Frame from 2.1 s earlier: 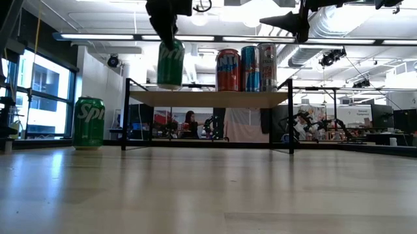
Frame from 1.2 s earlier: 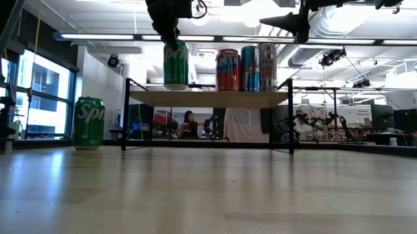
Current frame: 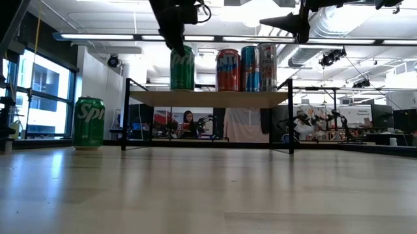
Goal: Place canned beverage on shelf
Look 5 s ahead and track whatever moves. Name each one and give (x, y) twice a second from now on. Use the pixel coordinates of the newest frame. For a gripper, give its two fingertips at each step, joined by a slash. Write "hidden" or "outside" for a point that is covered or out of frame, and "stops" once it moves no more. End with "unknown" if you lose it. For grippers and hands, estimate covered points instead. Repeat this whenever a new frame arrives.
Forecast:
robot's left gripper: (183, 62)/(183, 57) (184, 62)/(182, 57) (183, 63)/(179, 59) (187, 47)/(185, 42) (184, 21)/(189, 4) outside (161, 22)/outside (159, 32)/(162, 4) (160, 24)/outside (159, 17)/(157, 1) (159, 34)/(159, 34)
robot's right gripper: outside/(259, 21) outside/(259, 21) outside/(259, 21) outside/(259, 21) outside/(260, 24) outside/(260, 27) outside/(261, 30) outside/(261, 31) outside/(260, 26) outside/(258, 7) (260, 17)/(260, 17)

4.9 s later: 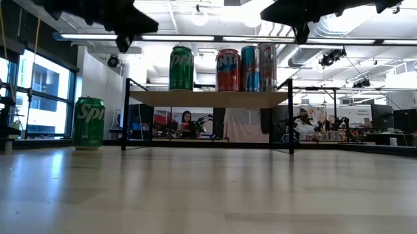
green Sprite can: (181, 70) (181, 70) (184, 71) (187, 72) (187, 72) (187, 72) (188, 72) (188, 75) (188, 76) (189, 76) (194, 76)
robot's left gripper: (158, 28)/(158, 28) (166, 65)/(166, 65) (177, 66)/(177, 66) (189, 70)/(189, 70) (188, 65)/(188, 65) (186, 60)/(186, 60) (189, 72)/(189, 72) (182, 74)/(182, 74) (174, 71)/(174, 71) (174, 75)/(174, 75) (181, 79)/(181, 79)

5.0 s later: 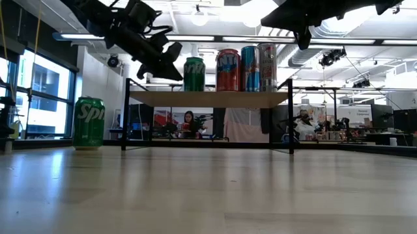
green Sprite can: (194, 76) (198, 77) (202, 77) stops
robot's left gripper: (181, 79)/(181, 79) (185, 77)/(185, 77) (189, 77)/(189, 77) (191, 75)/(191, 75) (192, 73)/(192, 73) (184, 58)/(184, 58) outside outside outside stops
robot's right gripper: (261, 24)/(261, 24) (261, 24)/(261, 24) (261, 24)/(261, 24) (261, 24)/(261, 24) (261, 24)/(261, 24) (261, 24)/(261, 24) outside outside outside outside outside

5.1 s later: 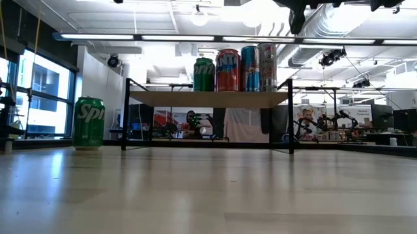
robot's left gripper: outside outside outside outside outside (114, 23)/(127, 9) (77, 70)/(94, 67) (85, 93)/(98, 92) (89, 106)/(101, 104) (86, 112)/(98, 109) (83, 112)/(94, 109)
robot's right gripper: outside outside outside outside outside (261, 4)/(261, 4) (262, 9)/(262, 9) (262, 10)/(262, 10) (263, 18)/(263, 18) stops

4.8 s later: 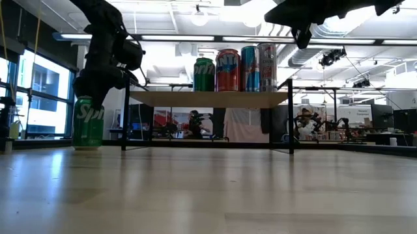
green Sprite can: (88, 124) (86, 116) (84, 108) (105, 62) (130, 36) (153, 41) (160, 57) (161, 63) stops
robot's left gripper: (83, 112)/(95, 109) (84, 111)/(93, 109) (78, 104)/(85, 102) (99, 54)/(107, 48) (120, 28)/(128, 19) (144, 36)/(151, 25) (154, 52)/(160, 45) (155, 56)/(161, 50) stops

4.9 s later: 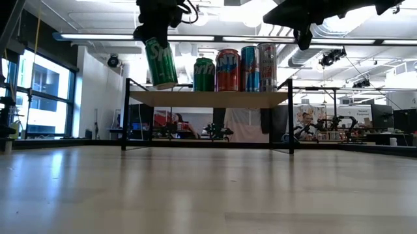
robot's left gripper: (155, 56)/(162, 49) (155, 56)/(161, 49) (152, 60)/(158, 53) (153, 61)/(159, 54) (154, 64)/(162, 57) (153, 61)/(161, 54) (158, 39)/(168, 29) (155, 14)/(167, 3) (133, 52)/(150, 43) (140, 70)/(159, 60) (151, 67)/(170, 55)

